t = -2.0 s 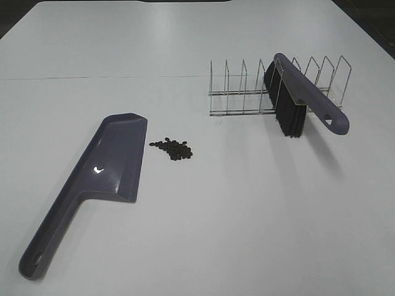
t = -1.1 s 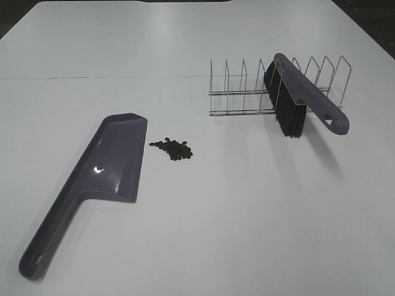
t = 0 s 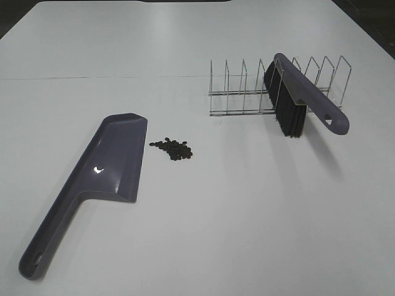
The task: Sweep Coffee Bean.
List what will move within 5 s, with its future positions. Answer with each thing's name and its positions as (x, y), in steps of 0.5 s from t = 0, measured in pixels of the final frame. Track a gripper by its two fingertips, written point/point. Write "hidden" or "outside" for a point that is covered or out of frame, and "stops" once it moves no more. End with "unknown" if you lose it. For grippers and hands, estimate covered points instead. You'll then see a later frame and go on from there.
left gripper: outside outside outside outside outside outside outside (4, 217)/(39, 221) (20, 210)/(72, 214) (35, 209)/(83, 214) (40, 214)/(82, 218)

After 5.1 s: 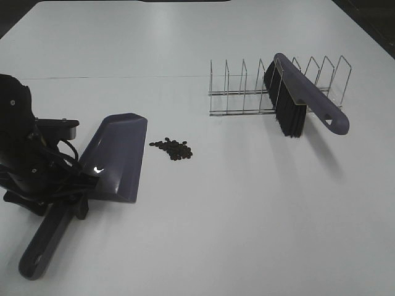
gray dustpan: (95, 180) (95, 180) (96, 177) (85, 175) (78, 178) (74, 186) (73, 187) stops
left gripper: (41, 215)/(81, 219) (50, 214)/(77, 217) (52, 210)/(76, 214) (39, 207)/(63, 211) (30, 210)/(55, 214) (26, 219)/(51, 223) (24, 220)/(50, 225) (24, 222)/(50, 227) stops
right gripper: outside outside outside outside outside outside (307, 83)/(369, 80) (281, 83)/(333, 80) (269, 90)/(316, 86) (270, 100)/(316, 96) (275, 104)/(312, 100)

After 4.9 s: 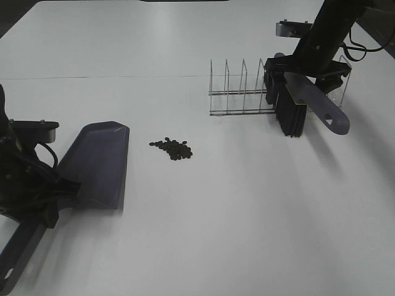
gray dustpan: (72, 189) (72, 189) (72, 189) (73, 186) (84, 181) (101, 176) stops
gray hand brush with black bristles: (300, 98) (301, 97) (301, 96) (320, 86) (337, 93) (314, 111) (303, 127) (254, 142) (205, 157) (159, 170) (140, 168)
left gripper: (24, 224)/(51, 228) (24, 224)/(51, 228) (24, 224)/(51, 228) (28, 220)/(54, 224) (39, 212)/(64, 217) (57, 206)/(81, 212) stops
right gripper: (270, 104)/(314, 100) (288, 104)/(307, 100) (288, 102)/(308, 99) (304, 92)/(326, 89) (319, 101)/(343, 98) (294, 118)/(318, 114) (285, 136)/(308, 131) (237, 151)/(260, 146) (189, 165)/(211, 160) (142, 175)/(165, 172) (123, 172)/(147, 171)

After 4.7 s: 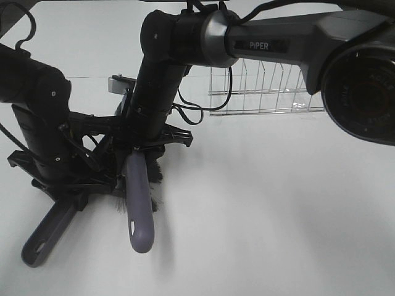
gray hand brush with black bristles: (138, 175) (142, 163) (167, 144) (194, 129) (190, 149) (163, 165) (144, 146) (150, 119) (199, 101) (248, 115) (294, 142)
right gripper: (120, 177)/(144, 176) (126, 169)/(149, 167) (153, 153)/(175, 148) (183, 139)/(204, 133) (176, 153)/(197, 148) (146, 166)/(168, 164) (127, 148)/(150, 148) (138, 122)/(160, 119) (185, 105)/(210, 101) (232, 119)/(257, 115) (275, 145)/(300, 141)

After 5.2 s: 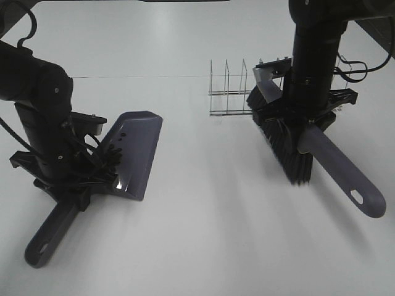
gray hand brush with black bristles: (310, 147) (320, 143) (308, 138) (296, 123) (288, 113) (284, 109) (278, 101) stops
right gripper: (291, 151)/(315, 146) (302, 147)/(326, 143) (293, 142)/(315, 138) (281, 129)/(303, 125) (273, 120)/(294, 117) (270, 116)/(290, 115) (266, 109)/(286, 109) (267, 109)/(289, 108) (262, 109)/(288, 108) (258, 97)/(291, 97) (264, 70)/(295, 72)

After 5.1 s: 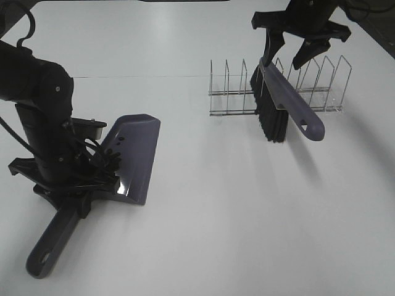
left gripper: (59, 212)/(83, 218) (51, 206)/(92, 214) (7, 161)/(42, 167) outside outside outside outside outside outside outside outside
right gripper: (265, 66)/(296, 69) (273, 31)/(306, 35) (291, 6)/(327, 11) (329, 50)/(371, 54) outside outside outside outside outside outside outside

